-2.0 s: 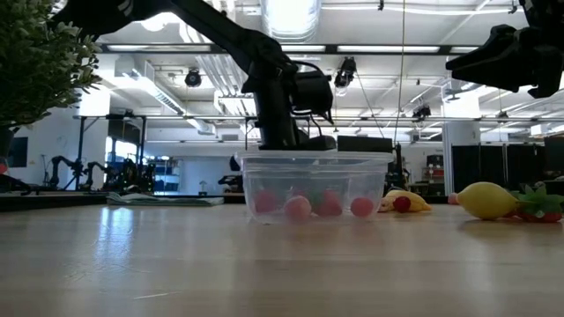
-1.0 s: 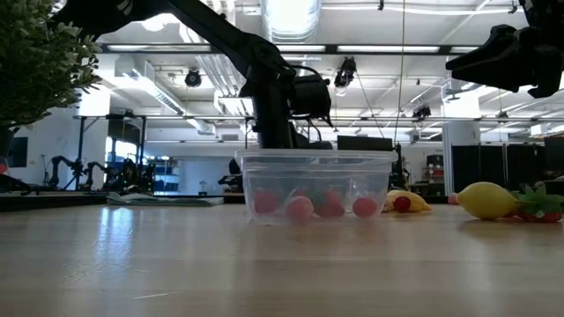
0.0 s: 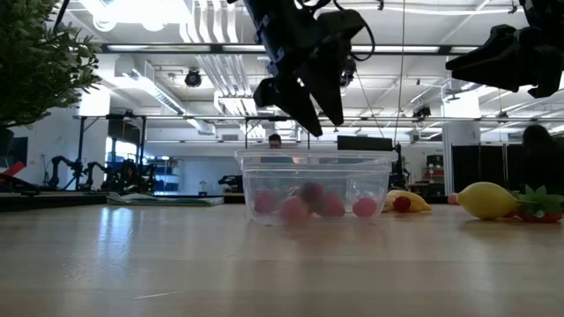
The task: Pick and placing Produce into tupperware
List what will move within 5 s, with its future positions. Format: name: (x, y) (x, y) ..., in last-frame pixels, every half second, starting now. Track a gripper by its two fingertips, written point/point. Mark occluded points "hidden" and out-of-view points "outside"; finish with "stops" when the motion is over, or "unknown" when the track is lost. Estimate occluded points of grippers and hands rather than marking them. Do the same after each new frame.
dark red cherry: (311, 194) (316, 208) stops
robot's left gripper: (321, 134)/(339, 124) (319, 96)/(336, 80) (288, 93)/(297, 83) (281, 97)/(286, 91) (280, 99)/(285, 94) (284, 97)/(297, 88) (287, 90)/(305, 73) (289, 84)/(308, 64) (310, 70)/(329, 47) (317, 15)/outside outside
robot's right gripper: (450, 77)/(444, 69) (450, 78)/(444, 69) (443, 53)/(447, 49) (444, 43)/(448, 41) (445, 34)/(447, 34) outside outside/(448, 6) outside (432, 55)/(450, 66) (418, 88)/(439, 90) (416, 124)/(437, 126)

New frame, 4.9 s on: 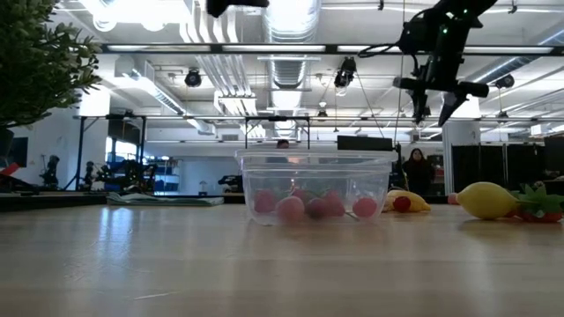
robot's left gripper: (266, 1)/outside (203, 24)/outside (180, 40)/(178, 16) (166, 52)/(162, 27) (157, 68)/(152, 43) (154, 99)/(150, 83) (155, 121)/(154, 108) (155, 125)/(154, 113) stops
robot's right gripper: (418, 125)/(439, 126) (422, 132)/(444, 132) (433, 166)/(456, 163) (438, 170)/(460, 166) (451, 179)/(472, 172) (450, 180)/(471, 174) (450, 186)/(470, 182) (446, 190)/(466, 187) (452, 186)/(470, 185) (456, 194)/(473, 193) (455, 198)/(470, 197)

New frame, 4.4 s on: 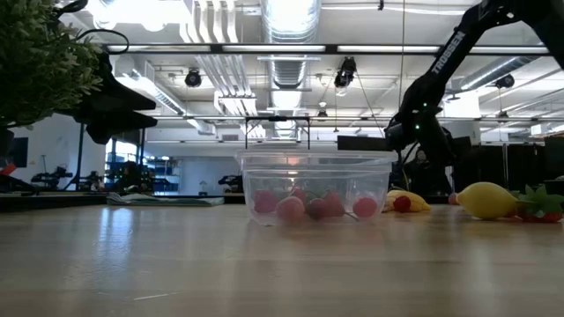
small pink berry: (455, 199) (453, 199) (452, 199) (450, 199) (451, 199) (446, 199) (427, 187) (399, 167) (371, 146) (348, 152) (328, 176)
robot's right gripper: (454, 194)/(471, 193) (454, 198)/(470, 197) (459, 196)/(468, 196) (454, 199)/(464, 199) (454, 199)/(463, 199) (455, 199)/(461, 199) (438, 200)/(444, 201) (428, 185)/(435, 184) (376, 157)/(384, 158) (345, 126)/(351, 131) (322, 127)/(328, 132)

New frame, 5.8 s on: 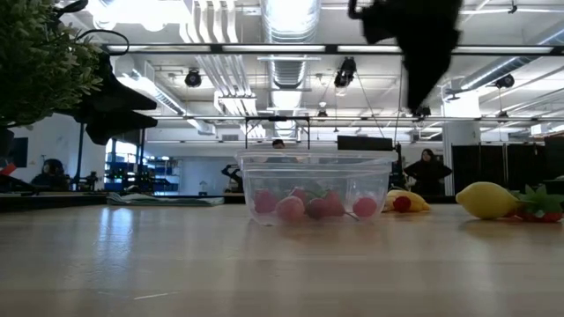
dark red cherry: (316, 208) (316, 208) (316, 208) (316, 208) (316, 208) (316, 208) (316, 208) (316, 208) (294, 206) (292, 207) (296, 209)
yellow lemon: (486, 201) (486, 201) (486, 201) (486, 201) (473, 185) (457, 166) (427, 141) (346, 95) (330, 169) (334, 193) (338, 197)
robot's right gripper: (408, 108)/(411, 113) (479, 133)/(480, 133) (499, 174)/(488, 168) (483, 200)/(475, 189) (490, 209)/(485, 197) (495, 207)/(493, 199) (417, 124)/(423, 131) (322, 68)/(336, 86) (318, 113)/(336, 126) (414, 123)/(427, 119) (465, 118)/(482, 114)

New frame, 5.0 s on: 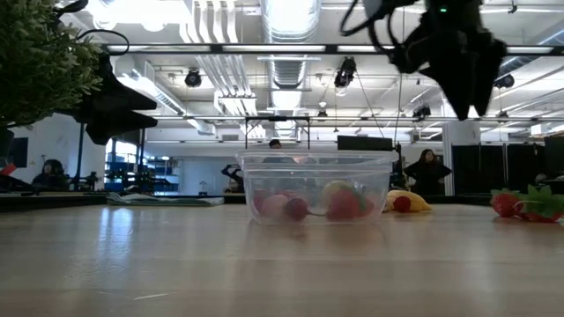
small red strawberry: (506, 203) (507, 203) (507, 203) (509, 203) (484, 202) (475, 202) (477, 202) (476, 202) (475, 202) (474, 202) (434, 173)
robot's right gripper: (465, 118)/(482, 114) (483, 163)/(523, 163) (490, 196)/(537, 194) (494, 214)/(532, 210) (495, 212)/(514, 210) (486, 208)/(511, 206) (463, 201)/(500, 198) (456, 206)/(488, 204) (460, 206)/(485, 205) (463, 207)/(482, 206) (425, 181)/(440, 183)

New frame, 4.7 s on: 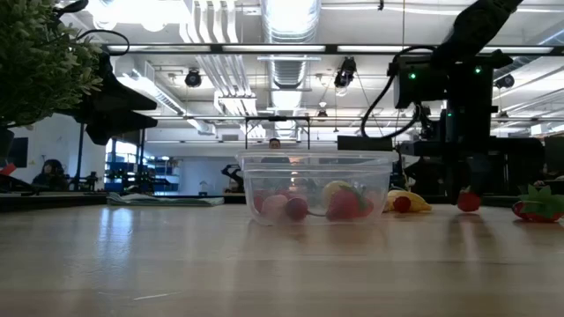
small red strawberry: (469, 200) (411, 156) (326, 132) (298, 195) stops
large leafy strawberry: (540, 205) (540, 205) (540, 205) (540, 205) (540, 205) (540, 205) (543, 205) (547, 205) (545, 201) (483, 172) (357, 144)
robot's right gripper: (455, 203)/(473, 202) (397, 155)/(410, 159) (314, 129)/(326, 136) (308, 133)/(329, 141) (417, 92)/(420, 102) (488, 137)/(535, 152) (524, 184)/outside (529, 208)/outside (536, 212)/outside (442, 158)/(466, 168) (329, 135)/(346, 147)

